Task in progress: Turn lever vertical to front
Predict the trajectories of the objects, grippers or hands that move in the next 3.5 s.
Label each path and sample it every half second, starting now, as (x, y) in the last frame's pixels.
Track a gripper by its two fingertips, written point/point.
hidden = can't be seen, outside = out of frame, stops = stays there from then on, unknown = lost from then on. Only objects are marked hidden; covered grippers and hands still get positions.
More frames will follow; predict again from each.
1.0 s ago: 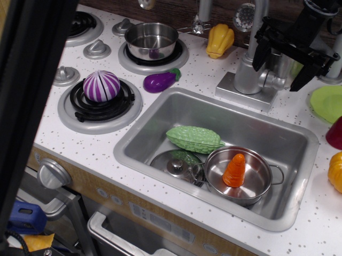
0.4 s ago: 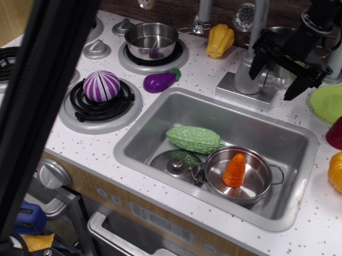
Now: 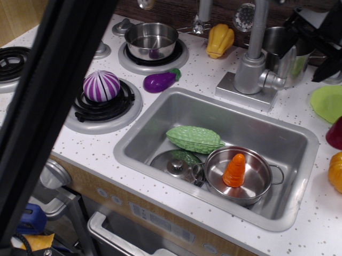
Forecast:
silver faucet lever: (282, 70) (282, 70) (282, 70) (281, 71) (279, 76) (275, 84) (272, 93) (271, 93)
black robot gripper: (279, 58)/(314, 81) (280, 52)/(313, 73) (270, 54)/(293, 68) (274, 60)/(292, 70) (270, 73)/(289, 82) (264, 90)/(282, 97) (259, 106)/(277, 112) (248, 108)/(285, 125)

